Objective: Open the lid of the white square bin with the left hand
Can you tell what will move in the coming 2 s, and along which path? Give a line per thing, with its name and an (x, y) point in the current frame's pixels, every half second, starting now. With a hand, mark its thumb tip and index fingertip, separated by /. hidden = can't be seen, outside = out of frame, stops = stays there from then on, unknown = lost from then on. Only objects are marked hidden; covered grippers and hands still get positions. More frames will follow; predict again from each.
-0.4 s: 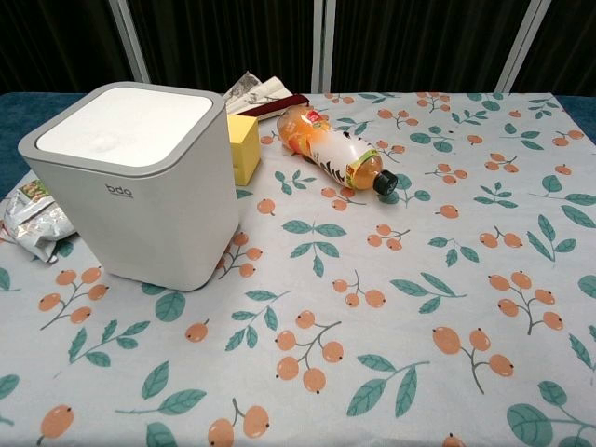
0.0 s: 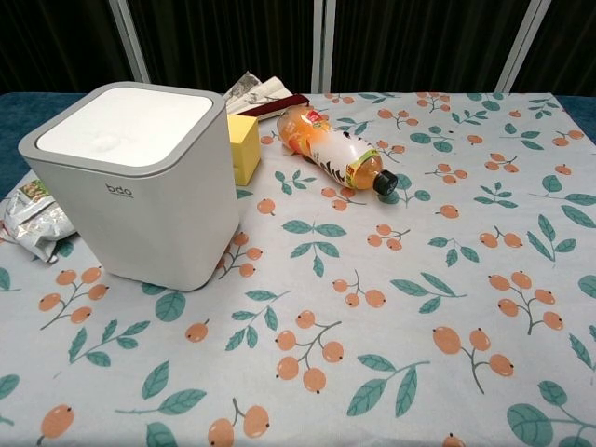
white square bin lid: (125, 126) (125, 126) (128, 127) (129, 109) (153, 58)
black five-fingered robot hand: outside outside (35, 223)/(118, 135) (22, 209)/(102, 115) outside

